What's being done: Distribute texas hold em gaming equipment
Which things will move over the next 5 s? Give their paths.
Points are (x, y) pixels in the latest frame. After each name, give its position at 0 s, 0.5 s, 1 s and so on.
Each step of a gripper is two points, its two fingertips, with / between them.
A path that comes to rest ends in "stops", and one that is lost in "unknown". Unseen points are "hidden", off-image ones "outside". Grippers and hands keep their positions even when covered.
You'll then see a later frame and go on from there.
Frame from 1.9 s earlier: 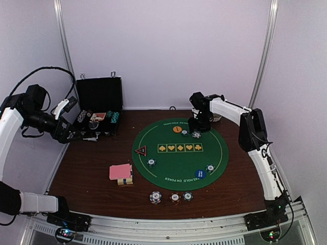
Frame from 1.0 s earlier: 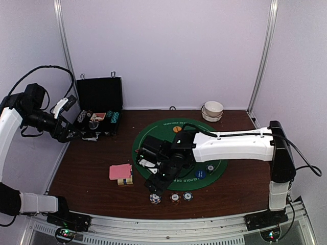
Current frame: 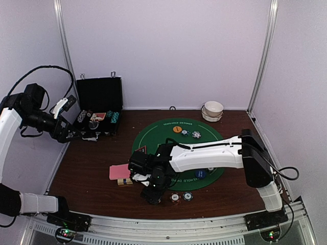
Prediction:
blue and white poker chip stack: hidden hidden (155, 196) hidden hidden hidden hidden hidden (160, 166) stops
robot's right gripper: (150, 203)/(158, 191) (151, 201)/(157, 192) (150, 200)/(157, 190) (151, 201)/(157, 191) (152, 202)/(158, 193) (153, 201)/(157, 194) (152, 195)/(157, 188) (158, 161)/(164, 156) (157, 168)/(163, 164) (153, 170)/(164, 163) (151, 174)/(163, 163)

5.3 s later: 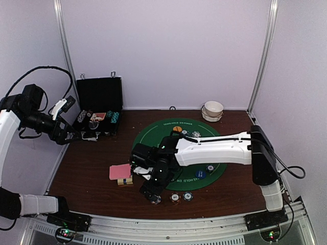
blue and white poker chip stack: (155, 198) hidden hidden hidden hidden hidden (194, 164) (216, 156) (218, 161) stops
robot's right gripper: (149, 198)/(161, 183) (150, 205)/(160, 192) (151, 203)/(157, 193) (152, 203)/(158, 194) (152, 201)/(156, 194) (155, 193)/(160, 186) (192, 166)/(199, 162) (213, 155)/(220, 153) (214, 161)/(222, 158) (210, 156)/(223, 153) (164, 179)/(178, 166)

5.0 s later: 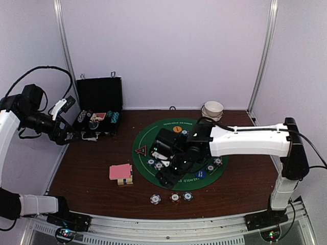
red and black poker chip stack: (175, 197) (175, 197) (175, 197) hidden hidden hidden hidden hidden hidden hidden (177, 137)
robot's right gripper: (162, 184)/(176, 170) (165, 203)/(176, 188) (169, 201)/(178, 189) (170, 201)/(178, 191) (172, 202)/(178, 193) (171, 202)/(179, 193) (172, 201)/(178, 193) (171, 198)/(176, 191) (169, 164)/(176, 158) (173, 138)/(180, 135) (174, 139)/(181, 137)

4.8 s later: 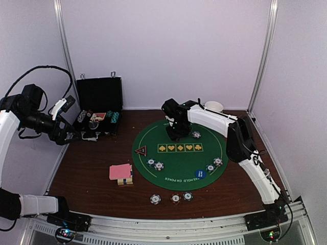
robot's right gripper: (174, 138)/(181, 136) (175, 138)/(183, 135) (174, 141)/(183, 137) (166, 171)/(180, 160) (168, 203)/(179, 190) (169, 204)/(178, 194) (170, 202)/(177, 194) stops

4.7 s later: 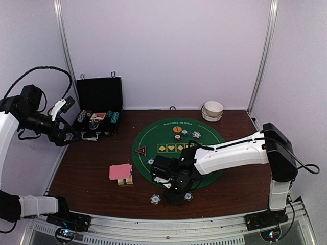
robot's right gripper: (171, 203)/(179, 192) (172, 201)/(178, 194) (169, 197)/(174, 189) (165, 172)/(171, 166) (162, 181)/(168, 176) (158, 179)/(165, 174) (155, 179)/(168, 172) (167, 190)/(180, 180) (169, 203)/(180, 193) (171, 202)/(178, 195) (171, 200)/(177, 194)

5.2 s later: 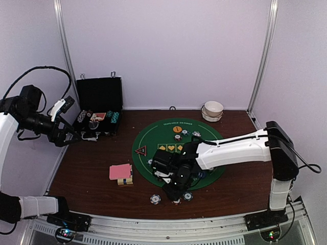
robot's left gripper: (73, 129)/(81, 139) (74, 131)/(81, 141) (78, 138)/(84, 147) (98, 153)/(101, 164) (111, 160)/(109, 175) (114, 162)/(111, 179) (115, 162)/(113, 178) (115, 164)/(112, 180) (117, 165)/(114, 181) (117, 166)/(114, 182) (118, 166)/(115, 183)
robot's right gripper: (171, 197)/(176, 191) (185, 180)/(191, 176) (187, 184)/(198, 177) (176, 167)/(195, 158) (173, 158)/(193, 152) stops

